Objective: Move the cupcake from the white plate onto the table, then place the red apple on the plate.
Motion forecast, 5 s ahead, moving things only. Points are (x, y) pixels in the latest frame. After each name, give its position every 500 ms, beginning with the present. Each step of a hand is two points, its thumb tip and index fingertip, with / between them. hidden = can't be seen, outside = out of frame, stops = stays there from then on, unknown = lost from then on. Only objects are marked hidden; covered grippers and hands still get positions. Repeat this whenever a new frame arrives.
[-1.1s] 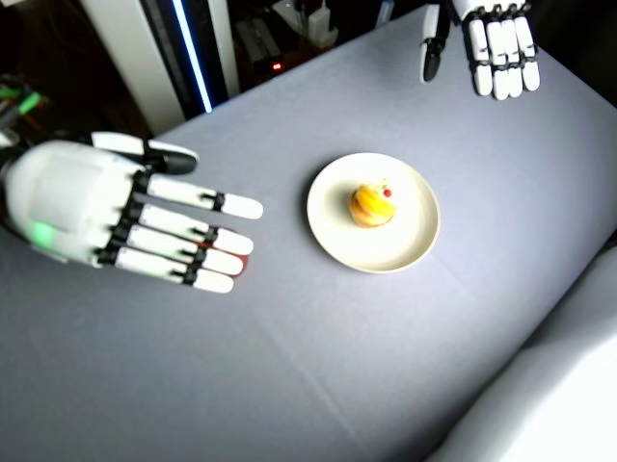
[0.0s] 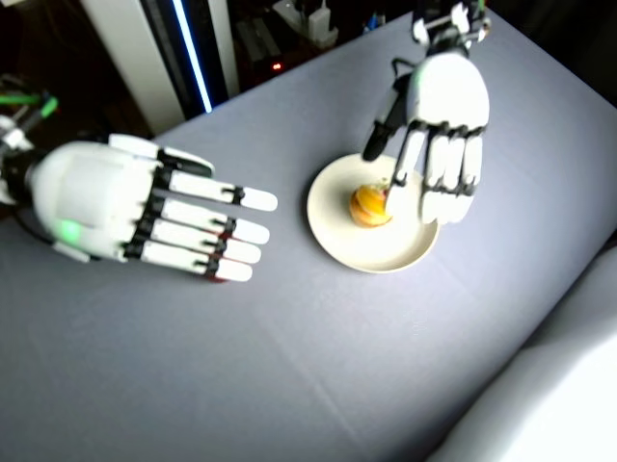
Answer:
yellow frosted cupcake: (372, 205) (377, 195) (386, 183) (407, 158) (427, 134) (440, 119) stops
left robot hand: (211, 171)/(275, 202) (211, 177)/(273, 206) (210, 182)/(272, 209) (211, 181)/(271, 208) (211, 181)/(271, 208) (212, 188)/(272, 213) (214, 207)/(273, 227) (217, 226)/(275, 240) (249, 222)/(302, 230) (326, 187)/(368, 186) (396, 171)/(425, 163)
right robot hand: (368, 158)/(391, 213) (371, 167)/(387, 207) (378, 170)/(389, 198) (396, 146)/(413, 175) (413, 122)/(437, 151) (420, 102)/(454, 127) (411, 87)/(461, 104) (402, 72)/(468, 81) (397, 63)/(472, 68) stops

